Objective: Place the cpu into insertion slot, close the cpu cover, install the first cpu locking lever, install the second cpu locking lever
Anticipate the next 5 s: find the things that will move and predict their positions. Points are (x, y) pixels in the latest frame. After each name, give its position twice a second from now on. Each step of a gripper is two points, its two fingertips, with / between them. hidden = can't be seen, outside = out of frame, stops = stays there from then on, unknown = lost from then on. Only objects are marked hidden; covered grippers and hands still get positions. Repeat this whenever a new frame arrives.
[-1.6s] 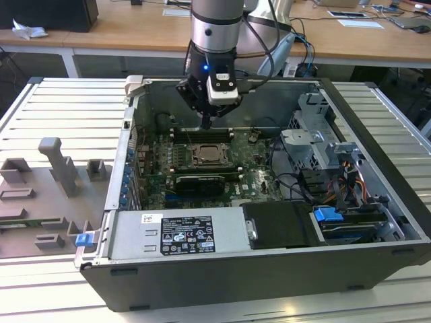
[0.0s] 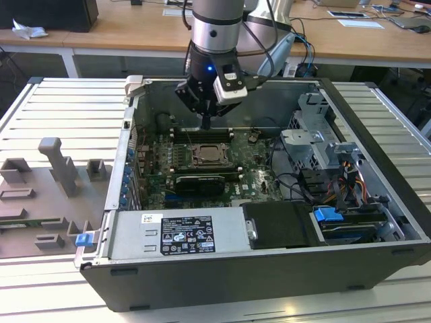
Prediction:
gripper: (206, 130)/(206, 130) (206, 130)/(206, 130) (206, 130)/(206, 130) (206, 130)/(206, 130) (206, 130)/(205, 130) (206, 130)/(206, 130) (205, 130)/(204, 130) (201, 131)/(200, 131) (195, 132)/(195, 132) (190, 132)/(190, 132) (187, 133)/(187, 133)

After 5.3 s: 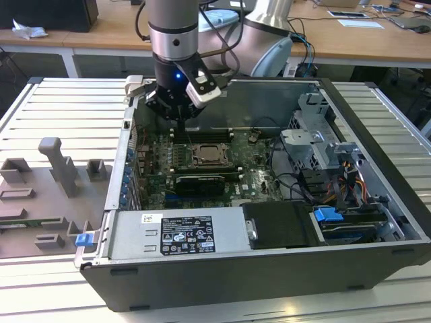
metal CPU locking lever: (189, 137) (189, 137) (189, 136) (190, 136) (191, 136) (192, 136) (194, 136) (203, 137) stops
gripper: (182, 133)/(182, 133) (180, 133)/(179, 133) (179, 129)/(179, 129) (182, 129)/(182, 129) (185, 129)/(185, 129) (188, 129)/(188, 129) (190, 129)/(190, 129) (192, 129)/(192, 129) (194, 129)/(194, 129) (197, 128)/(197, 128) (198, 127)/(197, 127)

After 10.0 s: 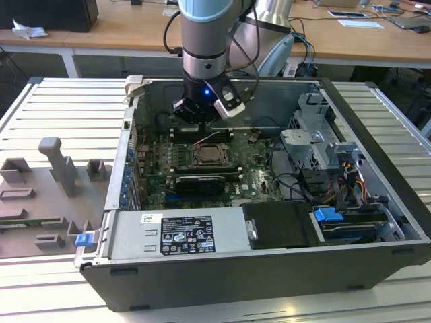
gripper: (202, 133)/(202, 133) (206, 134)/(206, 134) (208, 135)/(208, 135) (210, 135)/(210, 135) (211, 136)/(211, 136) (212, 136)/(211, 136) (212, 136)/(212, 136) (213, 136)/(213, 136) (214, 136)/(214, 136) (215, 138)/(215, 138) (216, 139)/(215, 139)

